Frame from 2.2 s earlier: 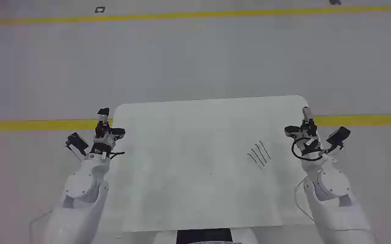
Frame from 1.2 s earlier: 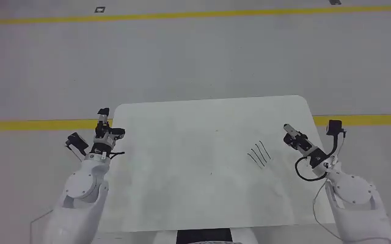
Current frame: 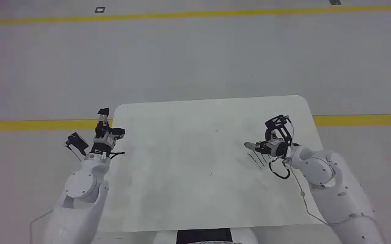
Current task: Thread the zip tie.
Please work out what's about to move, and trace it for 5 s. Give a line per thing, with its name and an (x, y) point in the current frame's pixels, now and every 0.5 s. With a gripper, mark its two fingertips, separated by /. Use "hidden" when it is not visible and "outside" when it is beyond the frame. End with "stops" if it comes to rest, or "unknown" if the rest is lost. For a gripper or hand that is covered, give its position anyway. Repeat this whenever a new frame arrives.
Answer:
robot's right gripper: (244, 145)/(267, 134) (247, 157)/(269, 133) (245, 159)/(265, 136) (244, 170)/(262, 148) (251, 167)/(270, 146) (252, 169)/(272, 149) (252, 162)/(270, 145) (258, 156)/(264, 151) (257, 157)/(261, 153) (255, 155)/(259, 152) (253, 156)/(257, 154)

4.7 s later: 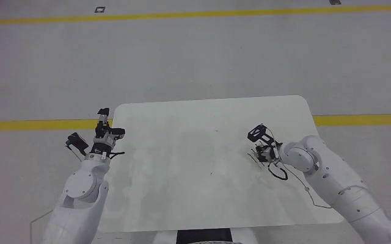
black zip tie: (258, 157) (258, 157) (258, 153) (254, 150) (247, 149) (241, 146) (239, 139) (239, 133) (239, 130) stops
robot's left gripper: (120, 130)/(105, 109) (120, 130)/(105, 109) (120, 130)/(105, 109) (120, 130)/(105, 109) (120, 130)/(105, 109) (135, 121)/(131, 106) (144, 119)/(147, 108) (178, 112)/(192, 112) (183, 112)/(198, 113) (202, 113)/(229, 145) (209, 108)/(229, 145)
robot's right gripper: (254, 156)/(258, 153) (253, 157)/(257, 154) (256, 152)/(256, 152) (249, 150)/(249, 149) (248, 150)/(248, 150) (237, 142)/(238, 142) (237, 139)/(237, 139) (236, 128)/(236, 128) (237, 127)/(237, 127) (237, 124)/(237, 124) (237, 124)/(237, 124)

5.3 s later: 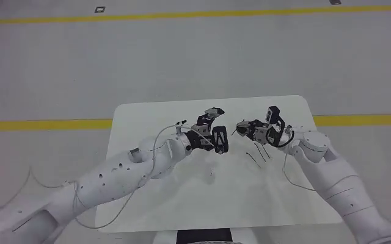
black zip tie: (238, 127) (235, 126) (230, 124) (225, 124) (223, 124) stops
robot's left gripper: (219, 106)/(226, 144) (223, 109)/(224, 146) (225, 107)/(223, 144) (223, 106)/(220, 142) (222, 106)/(220, 142) (224, 112)/(221, 136) (225, 119)/(223, 131) (224, 122)/(223, 128) (223, 121)/(222, 128) (223, 123)/(223, 126) (223, 124)/(223, 124)
robot's right gripper: (236, 124)/(236, 125) (234, 124)/(233, 124) (229, 121)/(229, 121) (222, 122)/(222, 122) (221, 122)/(221, 122) (223, 120)/(223, 121) (222, 121)/(222, 121) stops

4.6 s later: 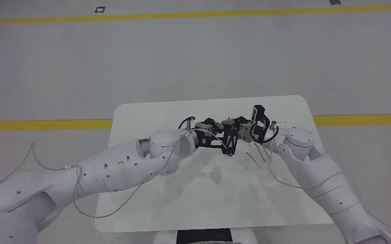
black zip tie: (222, 124) (222, 125) (218, 127) (212, 129) (208, 127) (208, 128) (211, 130) (212, 132) (212, 132) (214, 133) (216, 136)
robot's left gripper: (223, 124)/(223, 125) (223, 124)/(223, 124) (220, 126)/(220, 126) (216, 127)/(216, 128) (212, 126)/(212, 126) (210, 127)/(210, 128) (213, 130)/(213, 130) (210, 133)/(210, 133) (210, 132)/(210, 132) (212, 132)/(212, 132) (215, 137)/(214, 137)
robot's right gripper: (220, 123)/(220, 123) (220, 123)/(220, 123) (233, 109)/(230, 132) (251, 108)/(248, 126) (256, 107)/(254, 122) (254, 114)/(266, 116) (246, 119)/(255, 120) (244, 122)/(242, 128) (244, 124)/(236, 132) (240, 130)/(231, 137) (242, 129)/(229, 138)

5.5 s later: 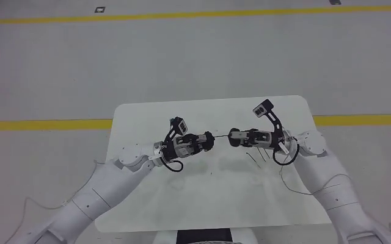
black zip tie: (217, 137) (217, 137) (217, 137) (217, 137) (216, 138) (215, 137) (213, 139) (212, 140) stops
robot's left gripper: (214, 137)/(214, 137) (214, 137)/(214, 137) (214, 137)/(214, 137) (214, 137)/(214, 137) (218, 147)/(213, 131) (217, 147)/(210, 129) (218, 146)/(214, 130) (220, 137)/(220, 137) stops
robot's right gripper: (231, 135)/(228, 137) (229, 135)/(228, 136) (228, 134)/(228, 134) (228, 135)/(228, 135) (226, 136)/(226, 136) (227, 135)/(227, 135) (224, 136)/(224, 137) (222, 138)/(222, 139) stops

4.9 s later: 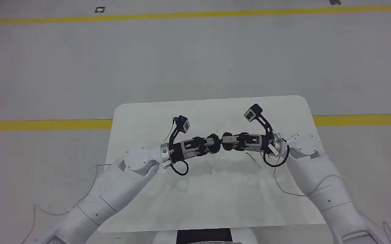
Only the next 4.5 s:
black zip tie: (211, 142) (211, 142) (211, 143) (210, 142) (208, 141) (207, 142) (205, 144) (204, 145) (208, 149) (208, 150)
robot's left gripper: (221, 140)/(221, 139) (221, 140)/(221, 140) (221, 141)/(221, 138) (221, 140)/(221, 140) (218, 137)/(218, 137) (213, 135)/(214, 134) (213, 137)/(213, 137) (214, 140)/(214, 140) (219, 146)/(219, 146) (219, 146)/(219, 146)
robot's right gripper: (221, 140)/(221, 140) (221, 141)/(220, 141) (220, 141)/(220, 141) (220, 141)/(220, 141) (226, 134)/(223, 139) (248, 124)/(237, 137) (247, 135)/(248, 139) (247, 137)/(258, 136) (254, 151)/(273, 141) (251, 165)/(269, 153)

